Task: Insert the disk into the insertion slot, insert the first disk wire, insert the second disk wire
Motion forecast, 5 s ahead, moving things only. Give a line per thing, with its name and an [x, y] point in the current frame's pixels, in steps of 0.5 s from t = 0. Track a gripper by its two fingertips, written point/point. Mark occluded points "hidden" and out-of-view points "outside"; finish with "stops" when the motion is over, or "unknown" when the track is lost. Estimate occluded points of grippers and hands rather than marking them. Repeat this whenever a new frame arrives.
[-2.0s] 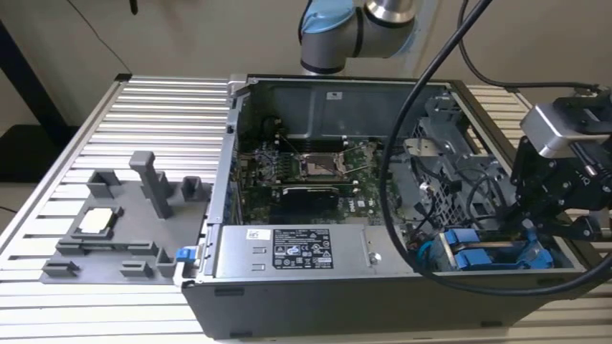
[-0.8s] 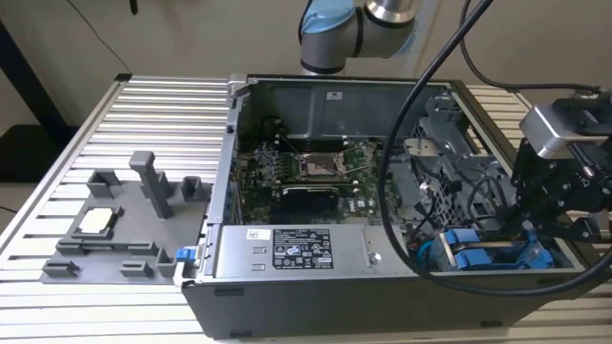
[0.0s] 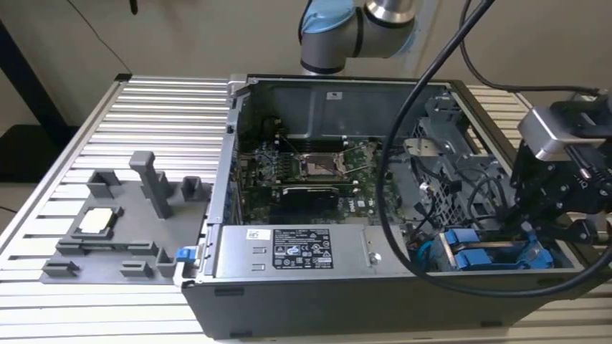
gripper: [508, 220]/[511, 227] [506, 221]/[510, 228] [505, 223]/[508, 229] [508, 215]/[515, 227] [517, 205]/[524, 218] [527, 194]/[534, 207] [532, 188]/[540, 201] [530, 186]/[538, 199] [522, 176]/[529, 188] [513, 163]/[519, 174] [512, 162]/[518, 173]

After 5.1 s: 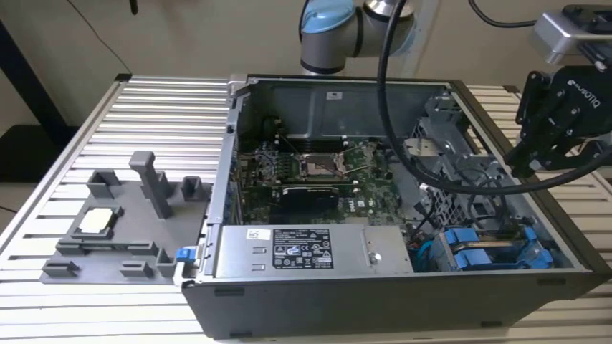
gripper: [511, 162]/[518, 173] [499, 162]/[506, 173] [482, 162]/[488, 173] [466, 162]/[472, 174] [456, 163]/[461, 174] [456, 166]/[461, 177] [455, 169]/[460, 180] [451, 170]/[457, 181] [447, 174]/[453, 184] [444, 176]/[450, 187] [444, 179]/[450, 189]

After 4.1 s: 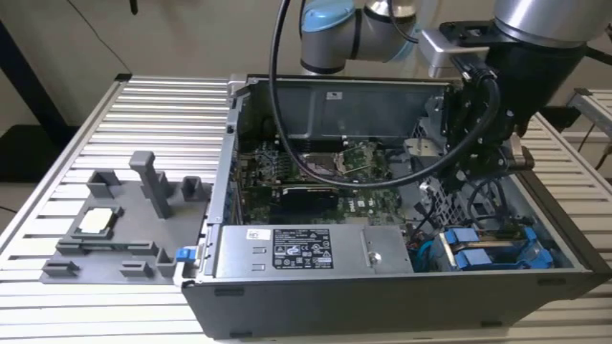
black disk cable with connector: [443, 180] [443, 180] [443, 180] [443, 180] [443, 180] [443, 181] [444, 181] [447, 182] [451, 183] [455, 184] [458, 185]
gripper: [446, 174]/[452, 185] [444, 177]/[450, 188] [444, 179]/[450, 190] [444, 180]/[450, 190] [446, 183]/[448, 187] [447, 186]/[450, 190] [448, 187]/[450, 191] [453, 193]/[456, 197] [462, 200]/[465, 204] [471, 205]/[474, 210] [480, 208]/[482, 212]

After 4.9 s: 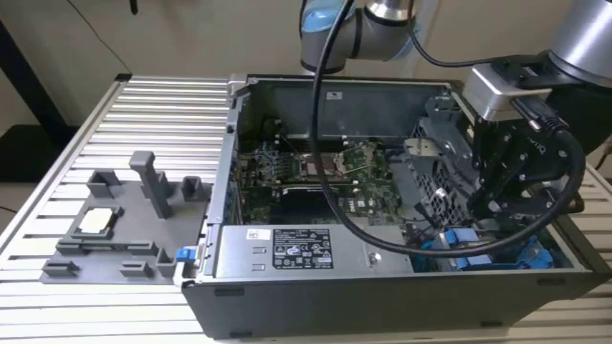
gripper: [478, 207]/[480, 212] [487, 209]/[490, 214] [497, 211]/[500, 215] [500, 212]/[503, 216] [498, 211]/[501, 215] [495, 209]/[498, 214] [489, 210]/[492, 214] stops

